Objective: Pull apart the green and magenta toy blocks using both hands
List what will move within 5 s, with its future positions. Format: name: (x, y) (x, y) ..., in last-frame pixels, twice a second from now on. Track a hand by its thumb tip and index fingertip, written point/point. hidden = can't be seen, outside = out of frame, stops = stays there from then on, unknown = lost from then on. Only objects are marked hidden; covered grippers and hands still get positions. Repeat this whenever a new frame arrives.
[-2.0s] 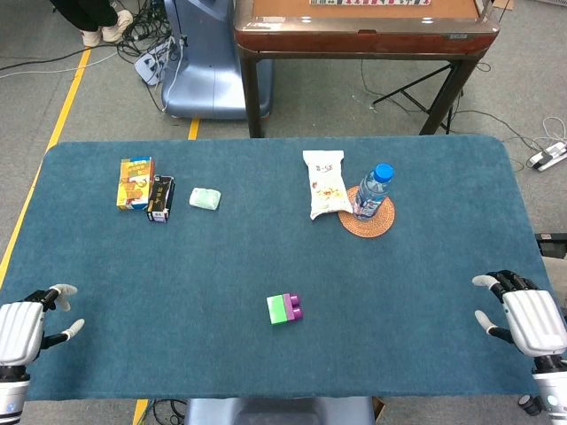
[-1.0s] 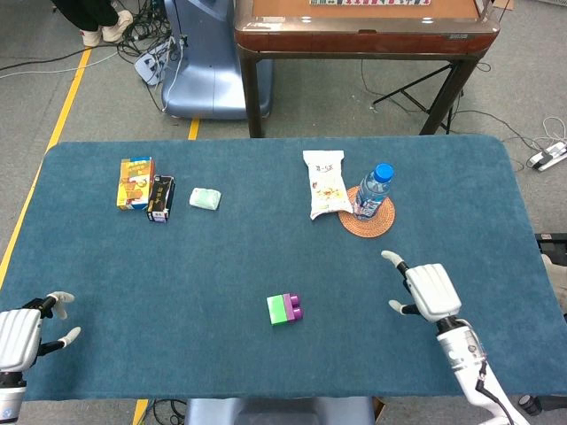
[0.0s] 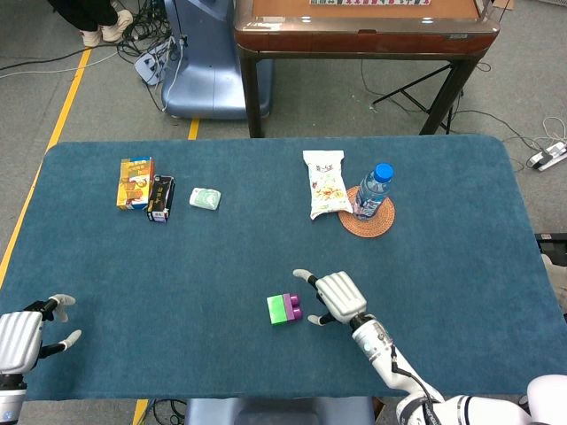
magenta toy block: (292, 306) (291, 305) (284, 298) stops
right robot hand: (309, 318)/(294, 273) (298, 317)/(284, 273) (295, 307)/(280, 263) (295, 303)/(280, 260) (293, 305)/(274, 265) (288, 313)/(267, 273) (289, 312)/(268, 275) (291, 310)/(268, 279) (290, 312)/(268, 282) stops

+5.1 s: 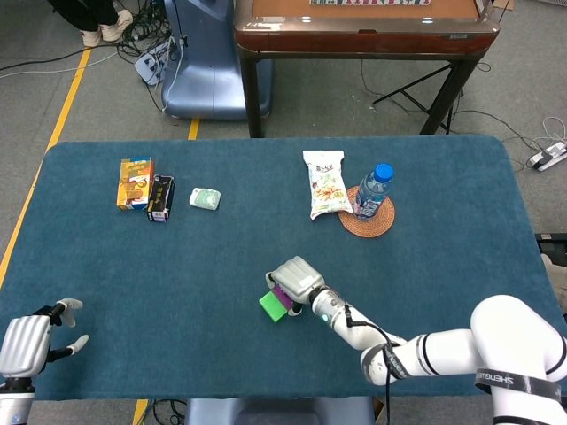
green toy block: (274, 305) (276, 287) (281, 264) (279, 249) (260, 247) (246, 250) (238, 248) (233, 248) (229, 250) stops
magenta toy block: (284, 295) (290, 279) (296, 258) (295, 243) (276, 244) (262, 247) (255, 245) (249, 246) stops
left robot hand: (87, 336)/(81, 305) (108, 311)/(102, 270) (155, 285)/(154, 234) (197, 270)/(197, 216) (210, 267)/(206, 212) (221, 267)/(214, 209) (230, 273)/(224, 216) (234, 269)/(227, 220) (232, 267)/(227, 230) (233, 268)/(228, 235) (233, 269)/(227, 236)
right robot hand: (290, 313)/(270, 285) (292, 297)/(276, 266) (297, 276)/(284, 244) (293, 262)/(284, 228) (273, 262)/(268, 228) (259, 265)/(253, 232) (250, 263)/(246, 230) (244, 263)/(240, 231) (241, 265)/(237, 233) stops

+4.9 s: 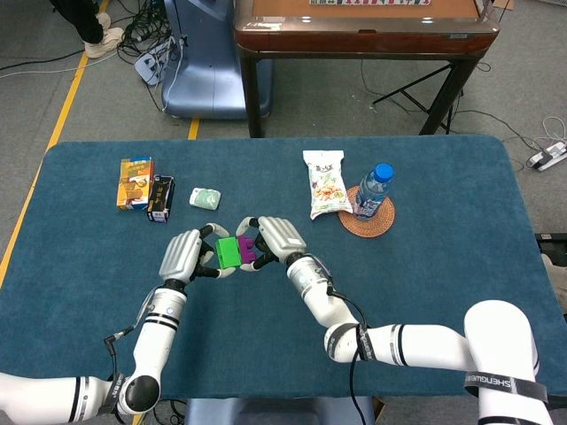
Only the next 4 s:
green toy block: (229, 251) (229, 252) (226, 257) (227, 268) (221, 271) stops
magenta toy block: (247, 250) (249, 251) (261, 253) (279, 253) (265, 256) stops
left robot hand: (233, 269)/(228, 236) (232, 270)/(226, 236) (228, 273)/(223, 240) (226, 283)/(221, 246) (196, 280)/(184, 222) (132, 278)/(116, 226) (104, 291)/(88, 240) (75, 304)/(60, 254) (58, 312)/(43, 263)
right robot hand: (242, 267)/(237, 235) (244, 267)/(240, 236) (259, 269)/(255, 237) (282, 269)/(277, 233) (303, 270)/(292, 214) (375, 267)/(360, 220) (423, 282)/(414, 235) (471, 297)/(467, 250) (500, 306)/(500, 259)

